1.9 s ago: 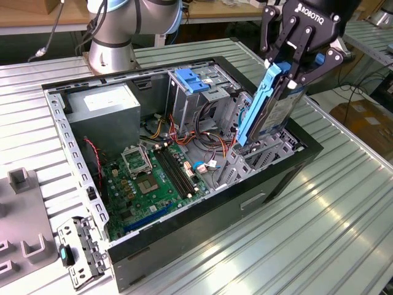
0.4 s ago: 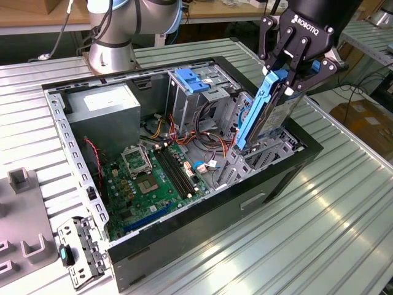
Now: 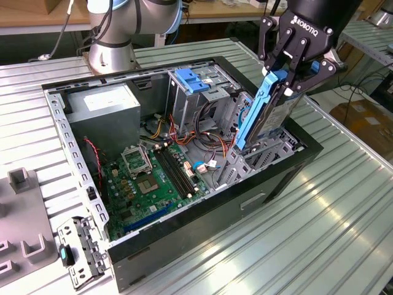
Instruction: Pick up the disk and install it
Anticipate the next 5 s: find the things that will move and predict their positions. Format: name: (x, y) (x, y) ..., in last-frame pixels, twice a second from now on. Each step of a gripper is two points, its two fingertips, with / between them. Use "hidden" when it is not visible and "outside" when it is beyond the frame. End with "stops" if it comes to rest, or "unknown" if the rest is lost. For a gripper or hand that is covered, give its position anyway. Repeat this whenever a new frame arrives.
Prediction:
hard drive in blue caddy: (273, 109) (273, 110) (272, 111) (271, 113) (270, 114) (270, 115) (269, 116) (269, 117) (268, 119) (266, 122) (263, 127)
gripper: (267, 92)/(278, 102) (267, 93)/(278, 103) (265, 95)/(277, 106) (265, 96)/(276, 107) (264, 98)/(275, 109) (263, 99)/(274, 110) (263, 99)/(274, 110) (263, 100)/(274, 110) (261, 104)/(272, 114) stops

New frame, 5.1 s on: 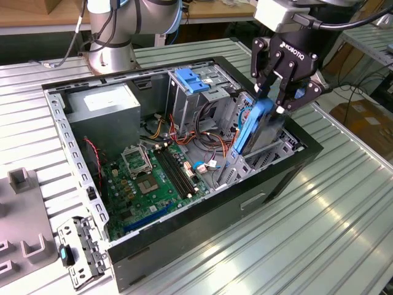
hard drive in blue caddy: (262, 128) (253, 147) (247, 159) stops
gripper: (260, 106)/(271, 117) (259, 105)/(272, 118) (258, 113)/(267, 123) (261, 127)/(261, 127) (261, 129)/(261, 129) (261, 129)/(261, 129) (260, 129)/(261, 129) (260, 129)/(261, 129) (263, 128)/(264, 128) (269, 126)/(269, 126) (270, 124)/(271, 124)

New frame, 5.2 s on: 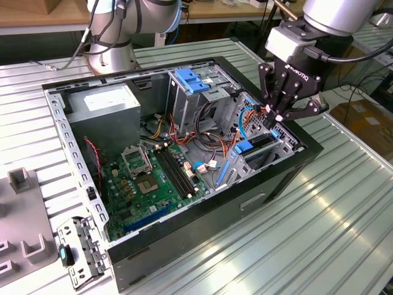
gripper: (271, 123)/(272, 123) (278, 119)/(278, 119) (280, 115)/(280, 116) (279, 112)/(279, 112) (279, 111)/(279, 111) (279, 111)/(279, 111) (280, 110)/(280, 110) (280, 106)/(280, 106) (279, 103)/(279, 103) stops

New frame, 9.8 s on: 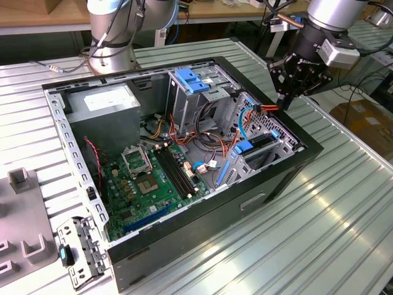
gripper: (281, 104)/(284, 104) (281, 103)/(284, 103) (280, 104)/(283, 104) (275, 105)/(278, 106) stops

